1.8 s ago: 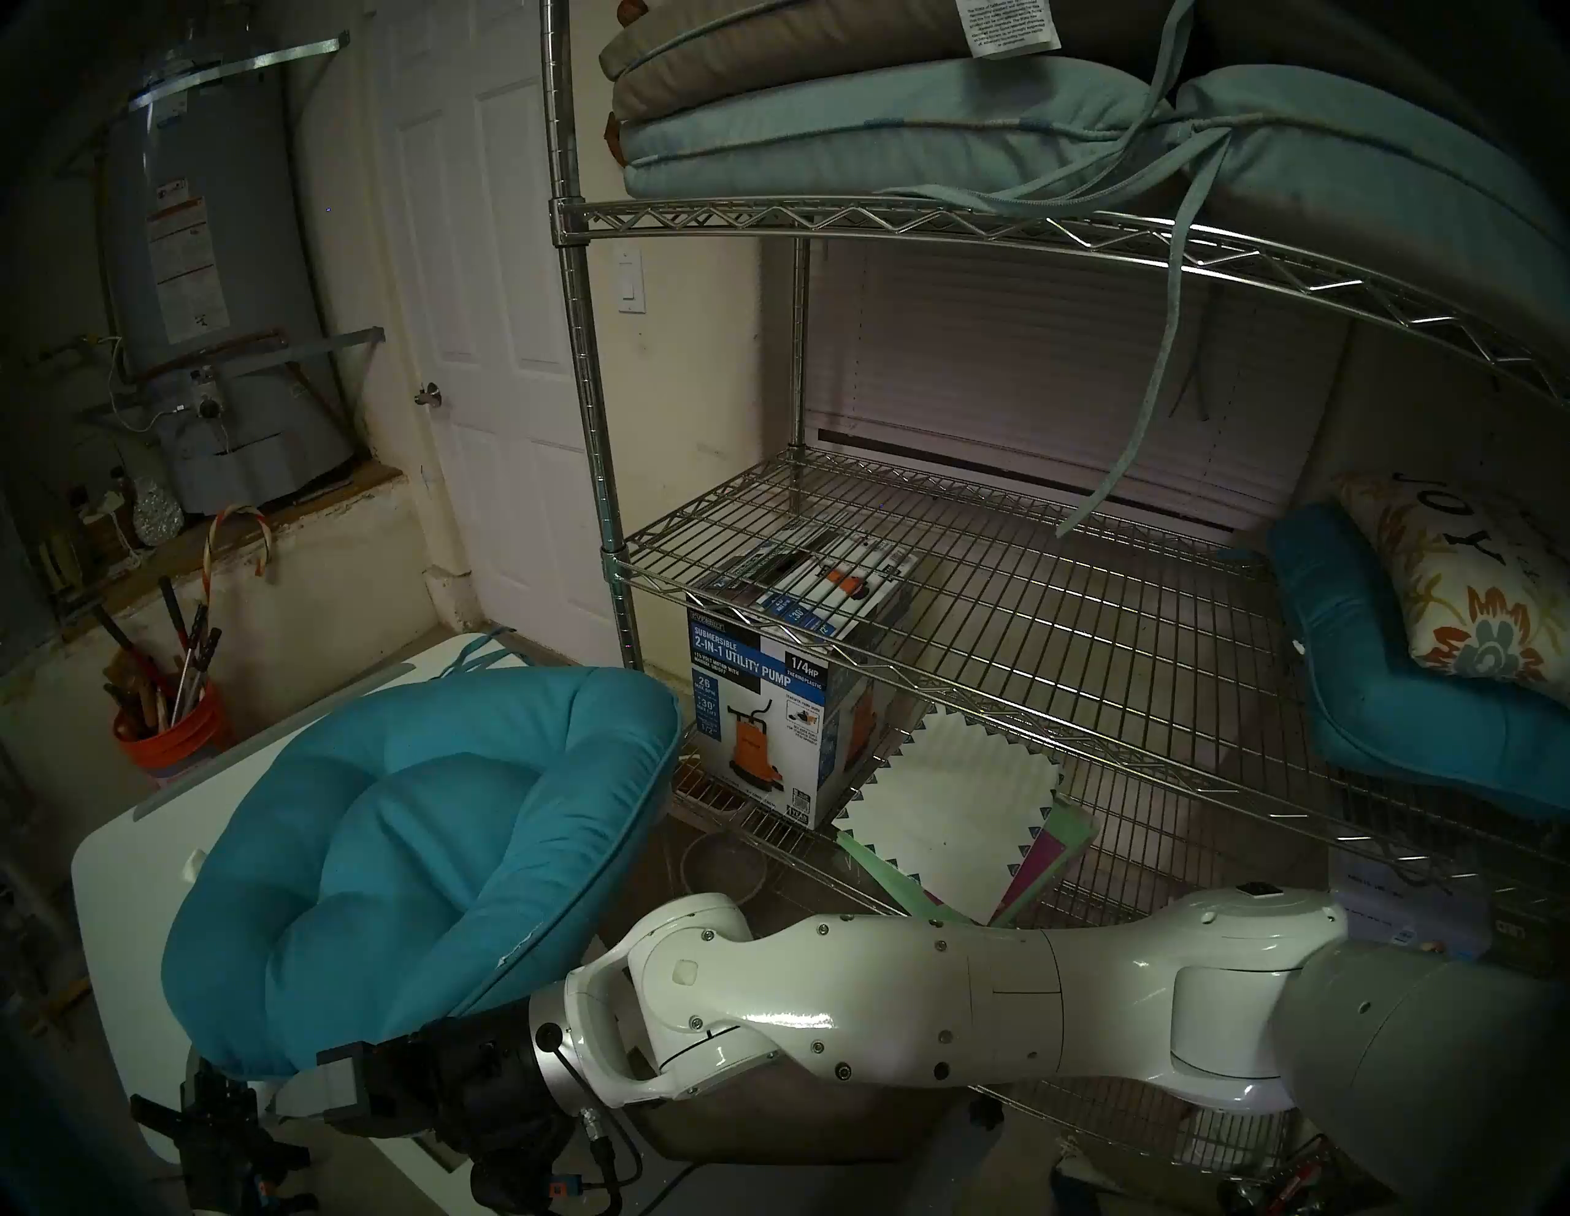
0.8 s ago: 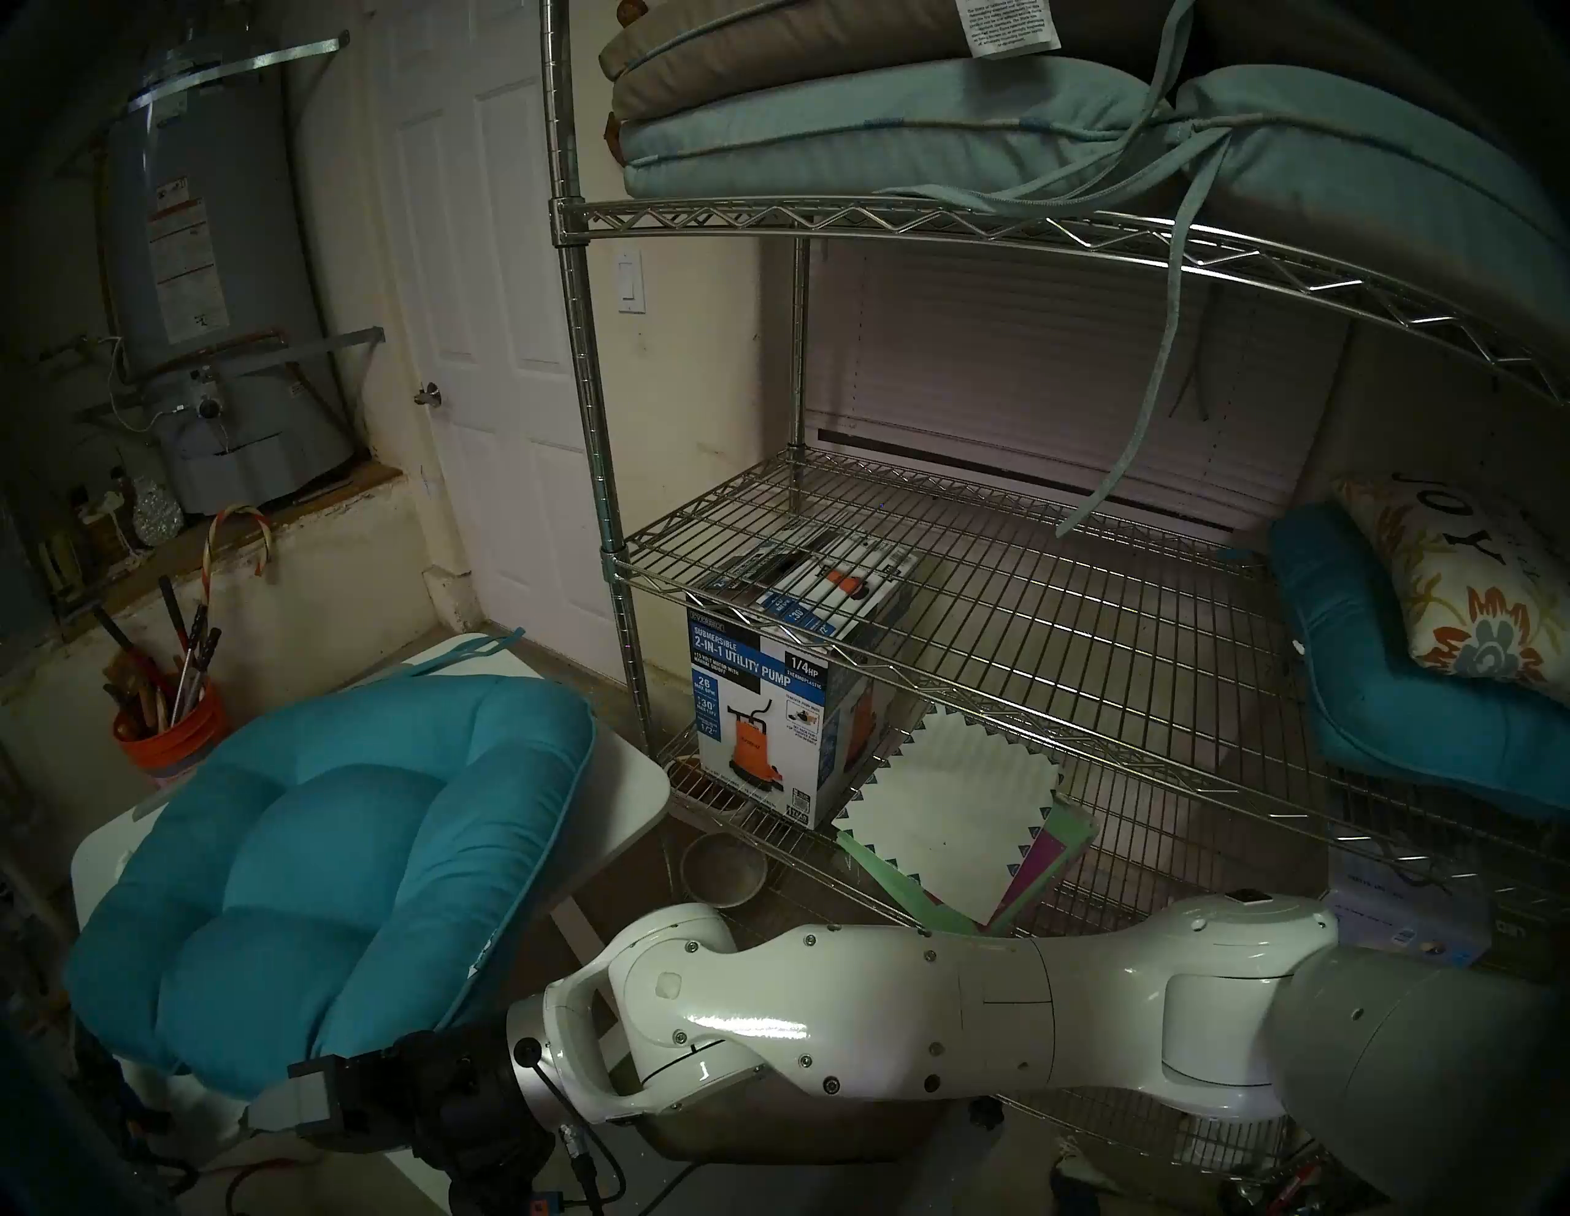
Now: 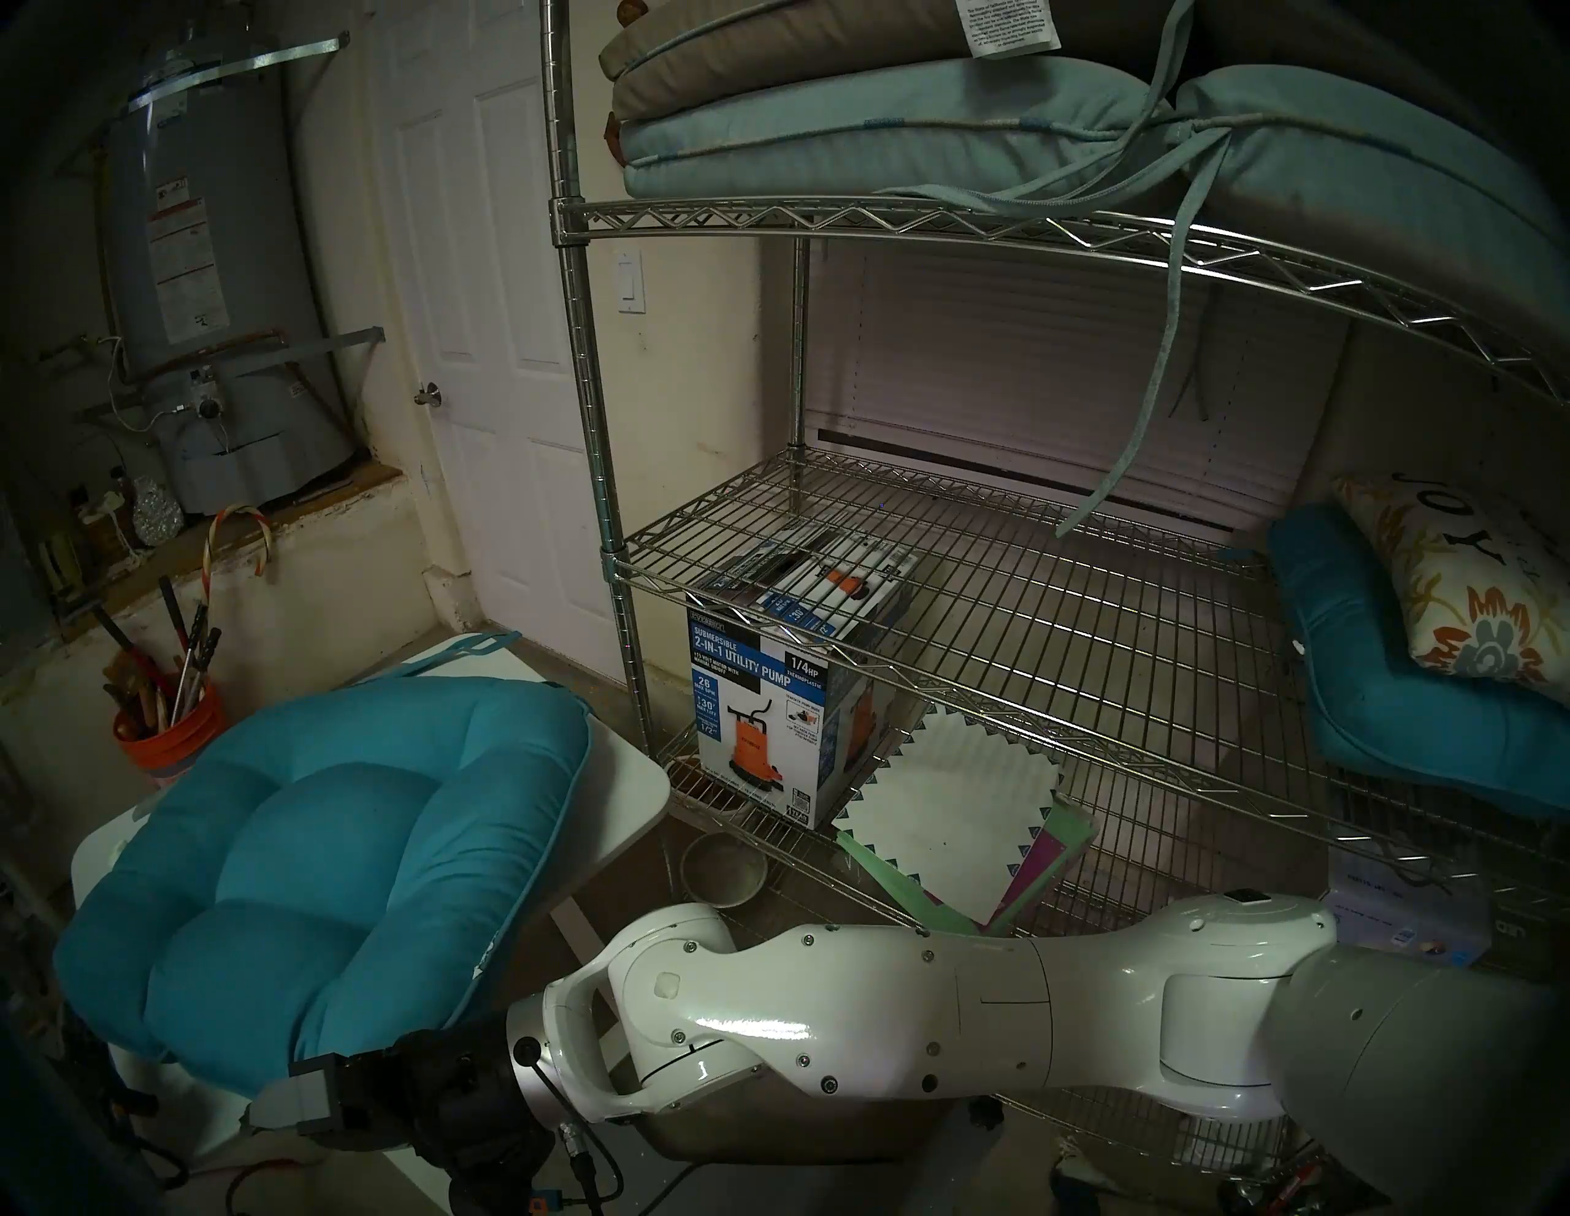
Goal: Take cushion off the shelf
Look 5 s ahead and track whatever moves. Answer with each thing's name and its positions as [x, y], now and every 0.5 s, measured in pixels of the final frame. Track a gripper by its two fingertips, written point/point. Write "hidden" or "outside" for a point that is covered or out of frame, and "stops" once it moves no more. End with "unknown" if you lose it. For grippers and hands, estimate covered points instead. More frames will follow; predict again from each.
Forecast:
teal tufted seat cushion: [324, 870] [326, 873] [334, 878] [341, 885] [343, 887] [344, 889] [346, 889] [343, 884] [329, 869] [307, 863] [290, 858]
robot's right gripper: [280, 1101]/[334, 1132] [295, 1115]/[351, 1143] [321, 1136]/[377, 1159] [368, 1153]/[426, 1167] [402, 1151]/[459, 1163] [417, 1133]/[473, 1144] [415, 1109]/[470, 1120] [426, 1097]/[447, 1100] [411, 1060]/[433, 1062] [399, 1026]/[421, 1028] [395, 976]/[418, 977]

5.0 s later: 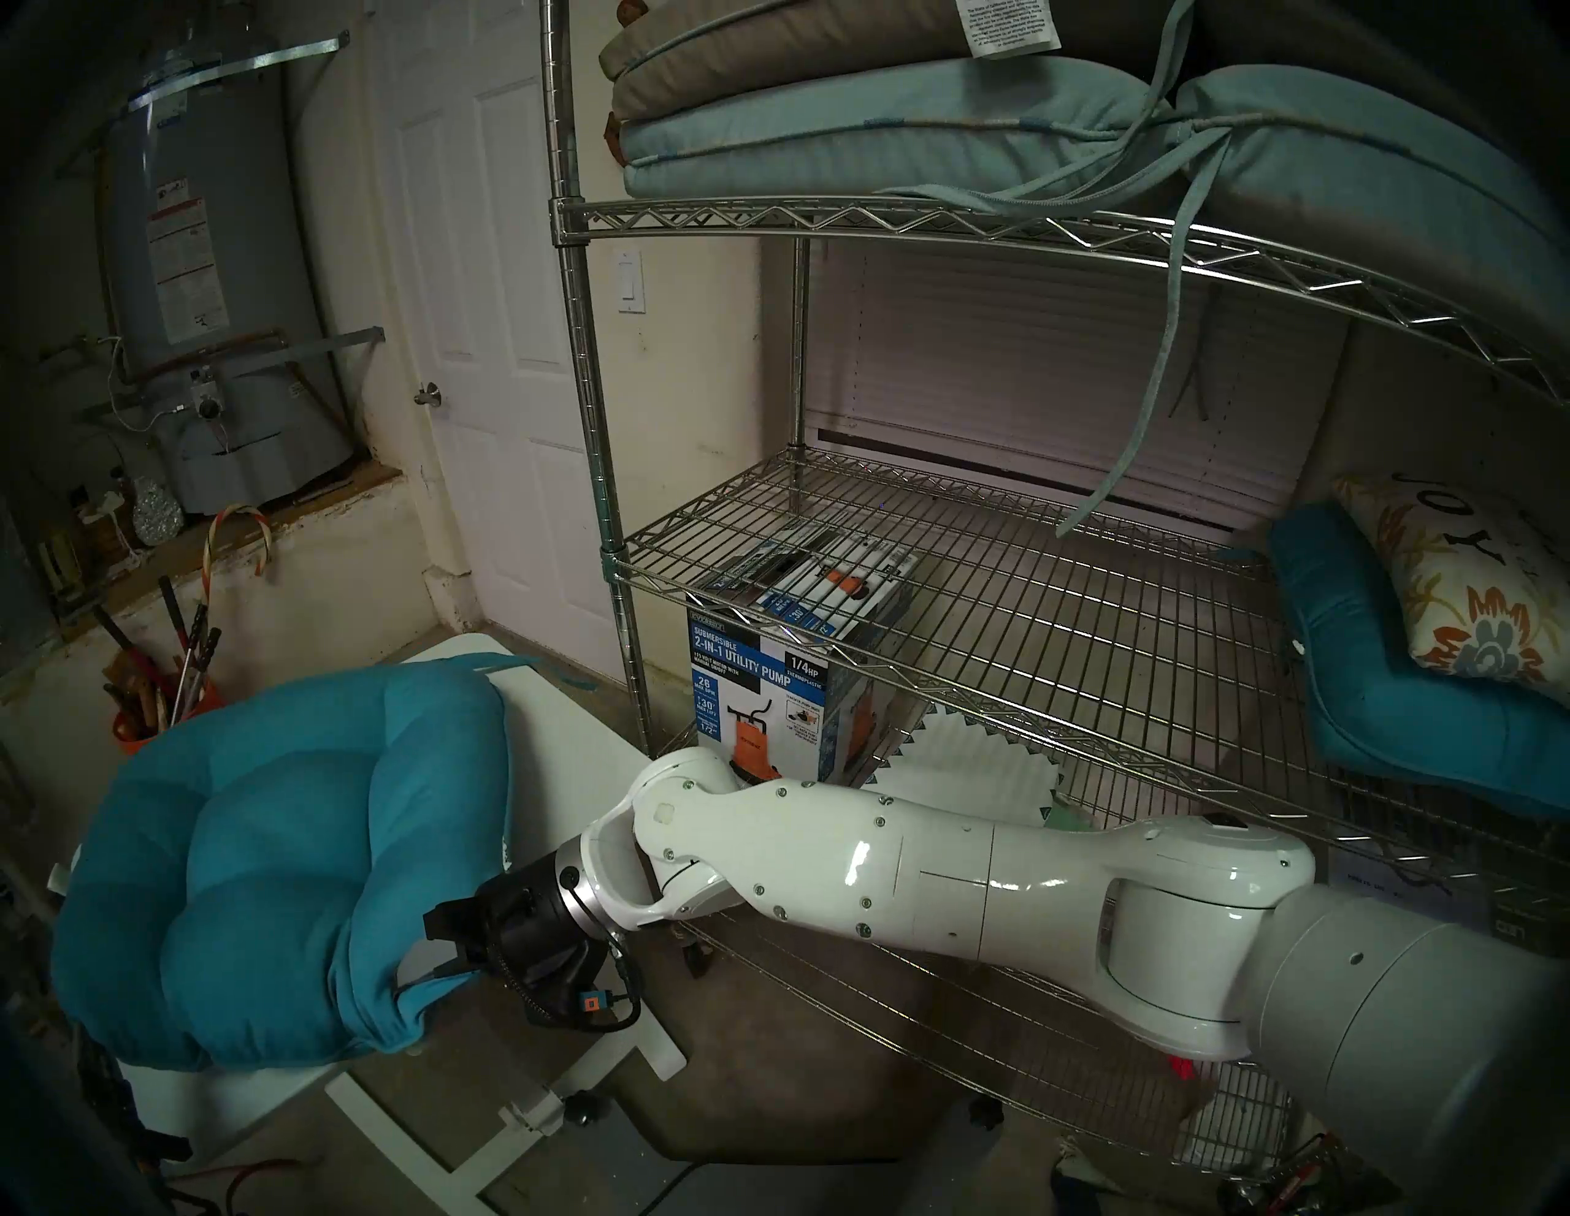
teal tufted seat cushion: [290, 858] [275, 856] [264, 848] [260, 838] [257, 837] [253, 839] [249, 842] [248, 843] [249, 843] [260, 847] [278, 823]
robot's left gripper: outside outside outside outside outside outside outside outside outside outside/[214, 1016] outside/[237, 1017]
robot's right gripper: [395, 976]/[418, 977] [389, 938]/[414, 939] [388, 910]/[412, 911] [399, 885]/[423, 887] [402, 869]/[426, 871] [398, 861]/[422, 864] [374, 854]/[444, 861] [379, 860]/[448, 867] [386, 867]/[454, 872] [401, 887]/[466, 889] [374, 923]/[444, 924]

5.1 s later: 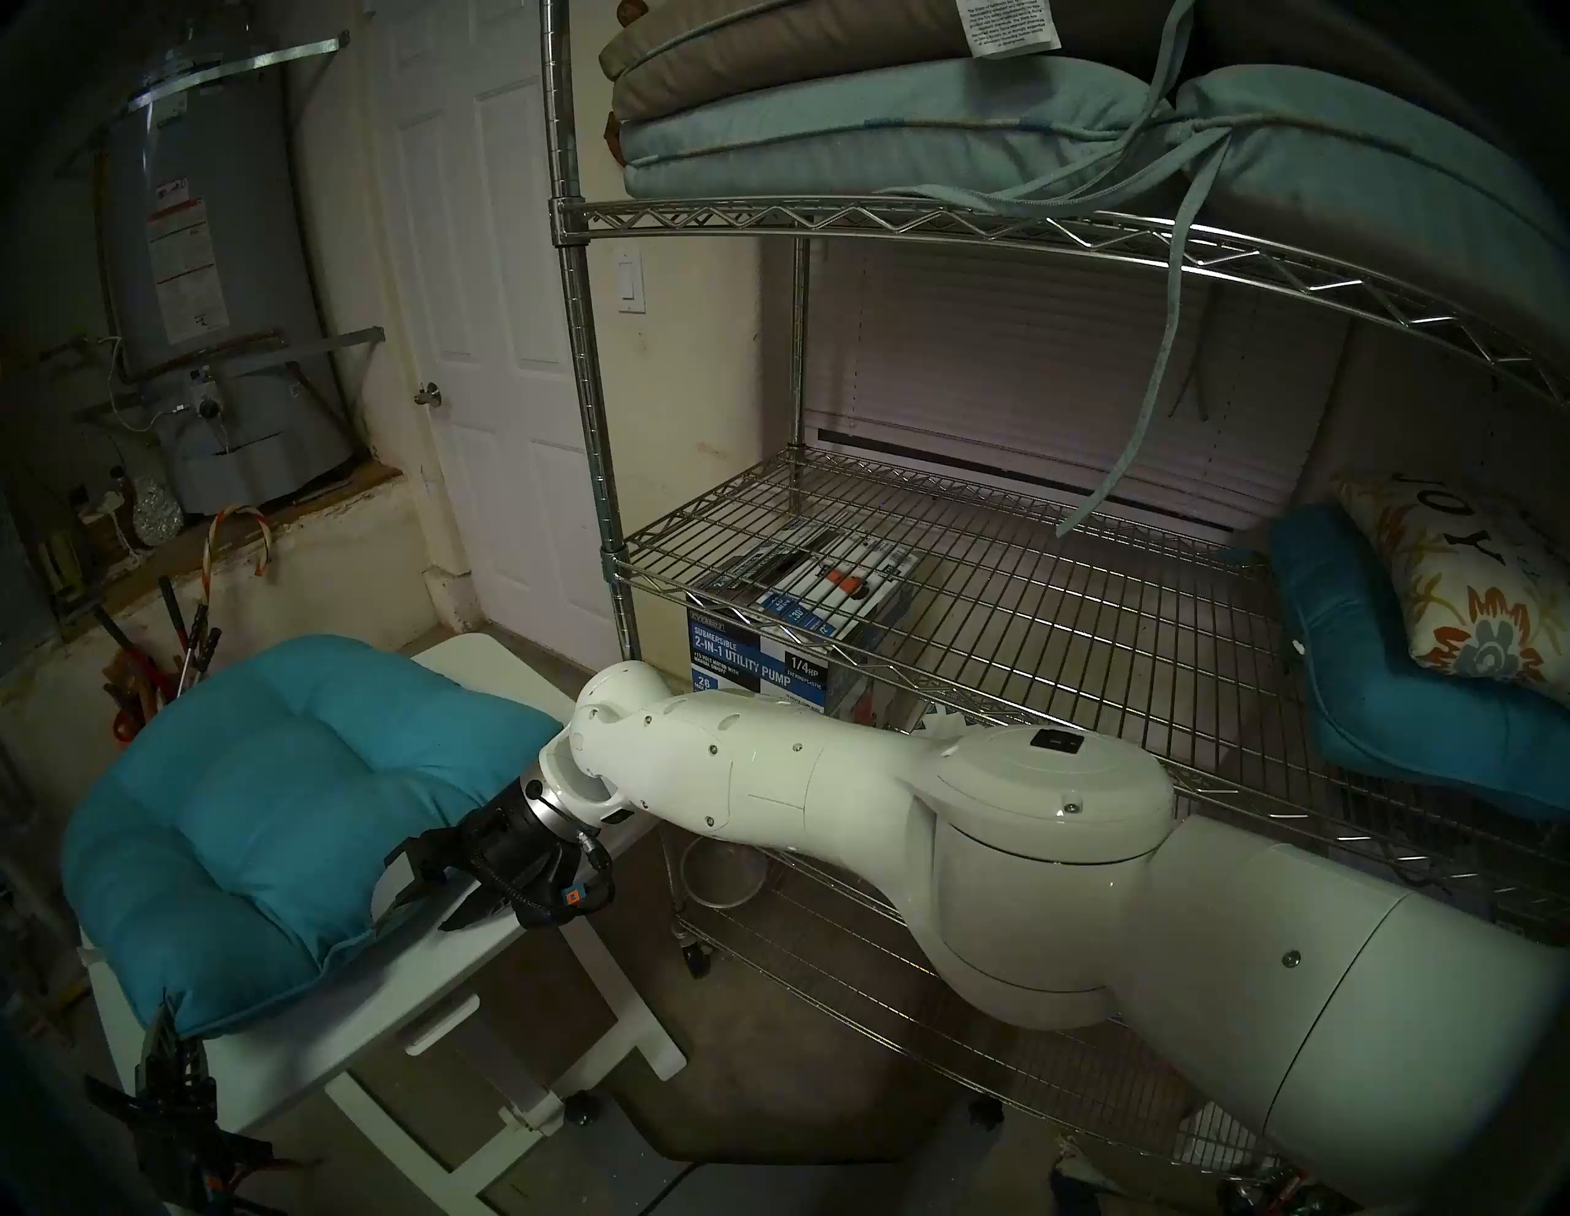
teal tufted seat cushion: [282, 816] [283, 820] [284, 825] [281, 832] stops
robot's left gripper: outside/[237, 1016] [200, 991]/[206, 997] [207, 1003]/[213, 1010] outside stops
robot's right gripper: [372, 924]/[442, 925] [374, 916]/[443, 918] [356, 938]/[424, 941] [374, 900]/[442, 905] [380, 869]/[449, 875] [416, 867]/[425, 868] [409, 887]/[415, 887] [385, 927]/[391, 928] [385, 939]/[387, 939] stops

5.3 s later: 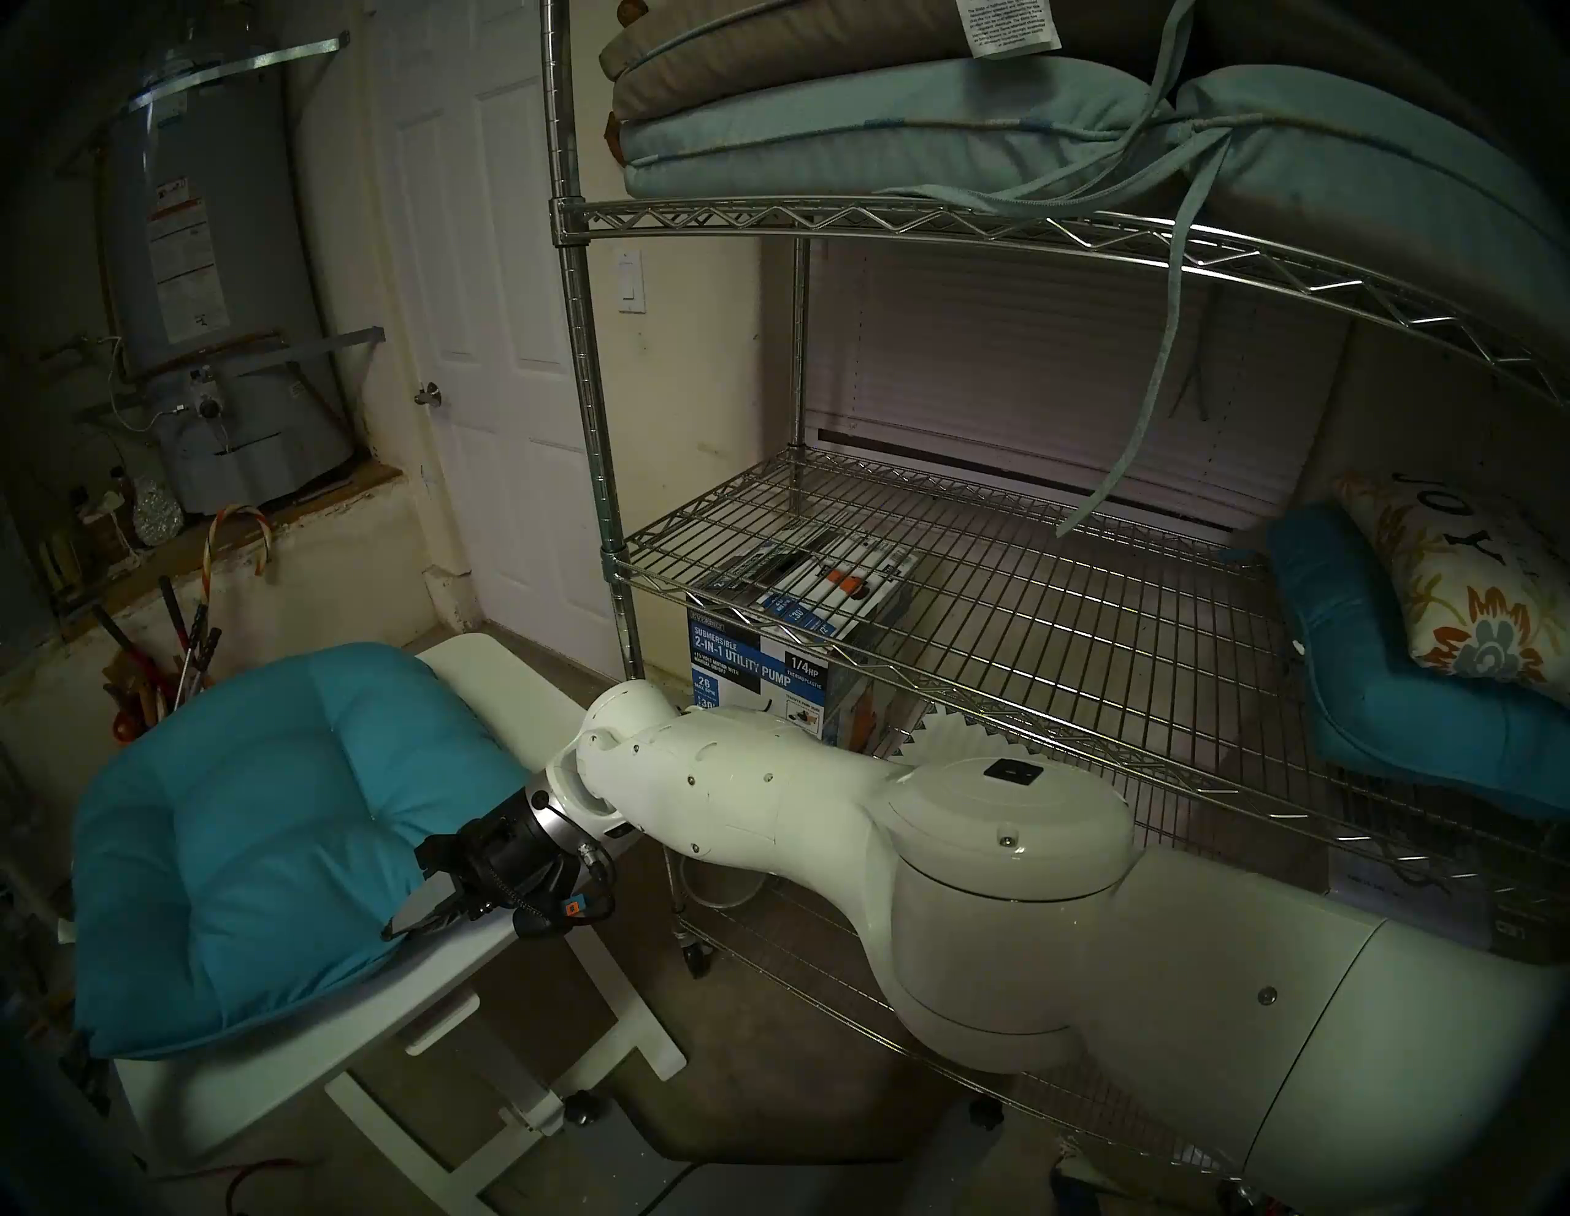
robot's right gripper: [398, 933]/[400, 933] [400, 931]/[403, 932] [402, 931]/[404, 932] [376, 928]/[432, 935] [394, 936]/[450, 942] [450, 937]/[507, 942] [512, 942]/[566, 946] [538, 946]/[592, 950] stops

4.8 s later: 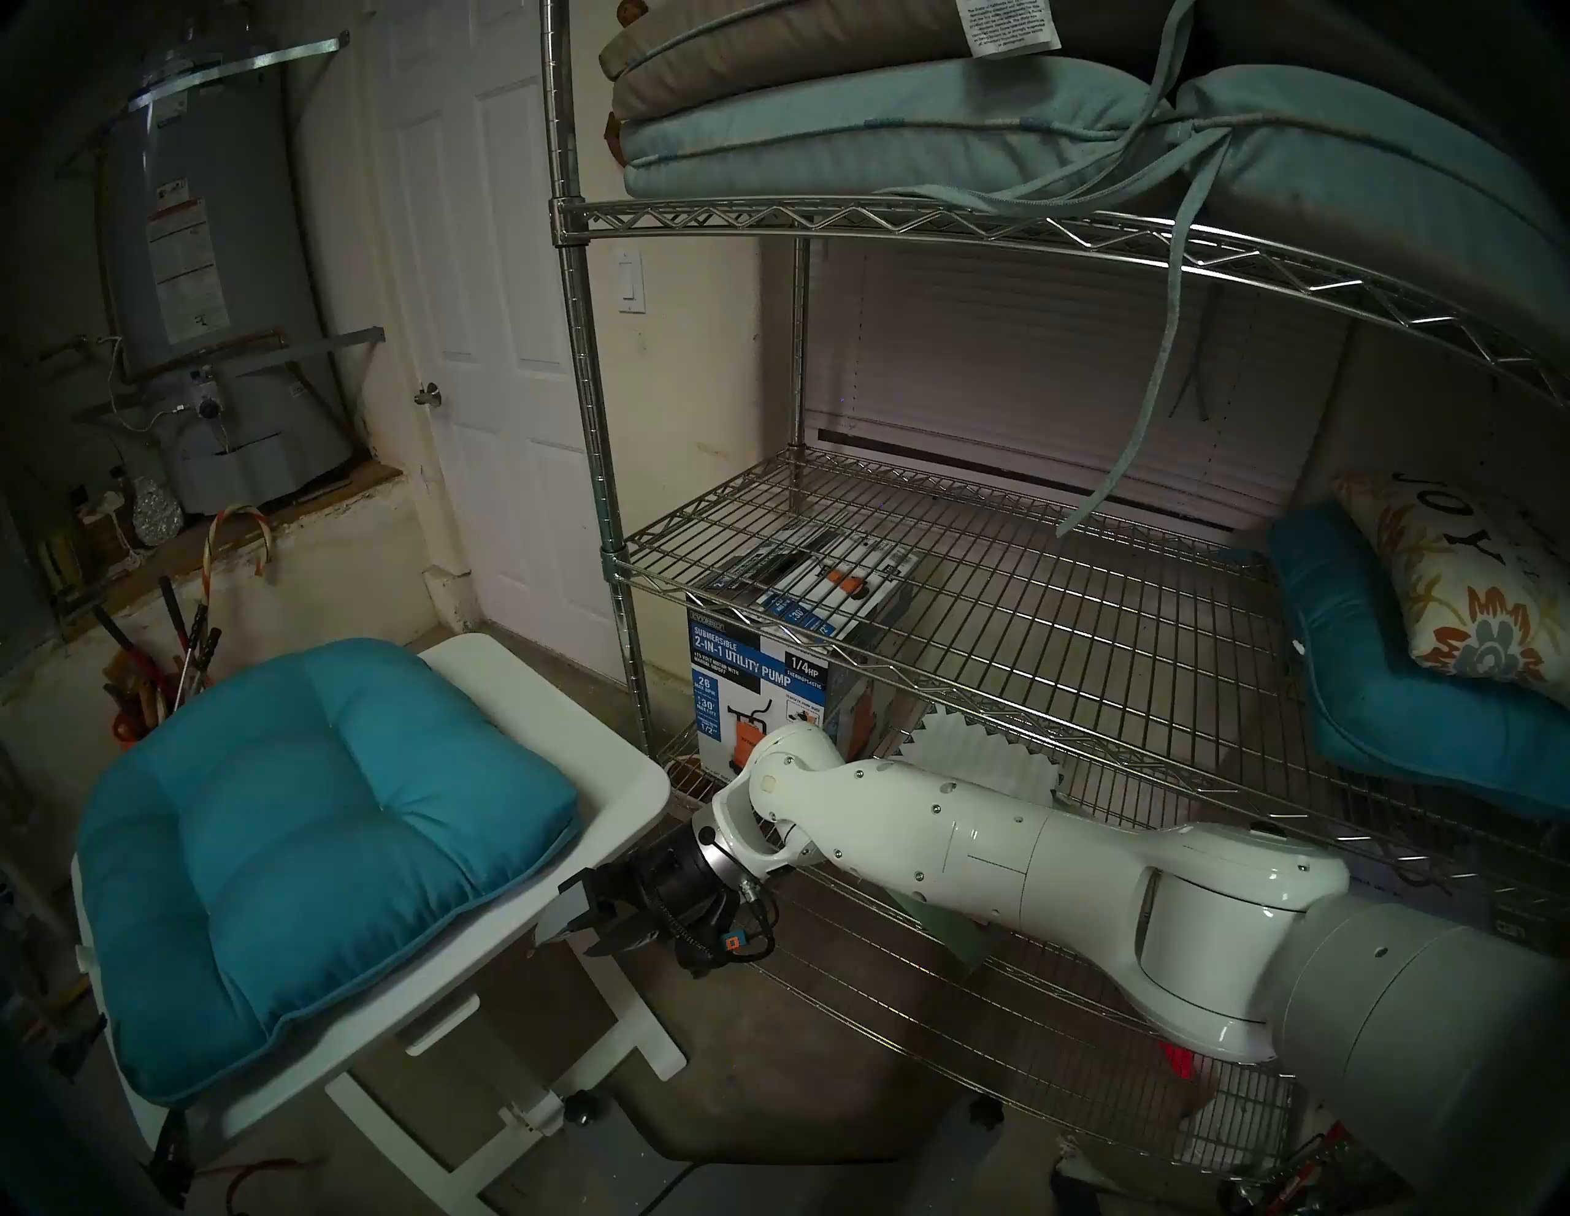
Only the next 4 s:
robot's left gripper: outside outside outside outside [204, 984]/[272, 1062] [229, 943]/[302, 1023] [246, 916]/[317, 998] [254, 892]/[325, 976] [254, 874]/[328, 960]
robot's right gripper: [535, 940]/[590, 946] [529, 946]/[584, 952] [541, 948]/[596, 953] [556, 952]/[609, 958] [589, 935]/[638, 943] [621, 908]/[667, 919] [639, 909]/[684, 920] [648, 904]/[695, 915] [652, 896]/[700, 909]

